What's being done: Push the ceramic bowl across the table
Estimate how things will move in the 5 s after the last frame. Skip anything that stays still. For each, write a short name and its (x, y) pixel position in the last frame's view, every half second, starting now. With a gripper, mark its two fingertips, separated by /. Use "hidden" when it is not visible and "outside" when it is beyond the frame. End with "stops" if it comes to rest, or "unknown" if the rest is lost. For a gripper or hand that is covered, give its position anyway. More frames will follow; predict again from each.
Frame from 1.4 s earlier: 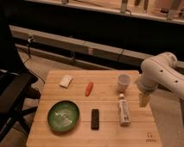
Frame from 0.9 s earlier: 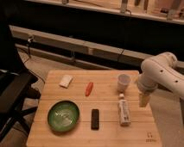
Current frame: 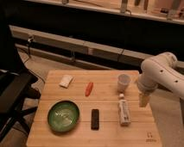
robot's right gripper: (142, 106)/(136, 85) (142, 106)/(136, 85) (141, 106)/(135, 86) (139, 106)/(133, 86) (136, 107)/(129, 87) (132, 107)/(124, 87) (130, 108)/(120, 88) (126, 108)/(115, 89) (122, 108)/(110, 90) (121, 108)/(109, 90) (117, 109)/(105, 91)

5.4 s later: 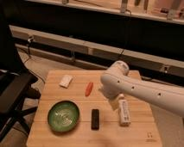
robot's right gripper: (114, 109)/(101, 92) (114, 109)/(100, 92) (111, 109)/(98, 92) (110, 109)/(97, 93) (109, 109)/(96, 93) (108, 109)/(94, 93) (106, 109)/(93, 94) (105, 109)/(92, 94) (104, 110)/(90, 95) (103, 110)/(89, 95) (101, 110)/(88, 96)

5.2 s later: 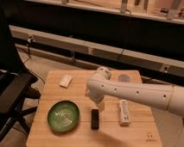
robot's right gripper: (101, 111)/(87, 96) (98, 110)/(87, 99) (96, 109)/(87, 101) (91, 106)/(90, 105) (90, 107)/(89, 106) (89, 107)/(87, 106) (87, 108)/(86, 107) (86, 109)/(85, 108) (84, 109)/(83, 108) (83, 109)/(82, 109) (82, 110)/(81, 109)

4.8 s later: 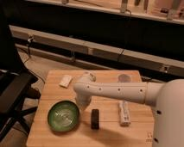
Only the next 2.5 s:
green ceramic bowl: (64, 116) (63, 117) (61, 117) (60, 118) (58, 118) (57, 118)
robot's right gripper: (83, 110)/(81, 109) (82, 110)/(80, 109) (80, 110)/(79, 110) (79, 111)/(78, 110) (78, 111)/(76, 111) (76, 112)/(75, 111)

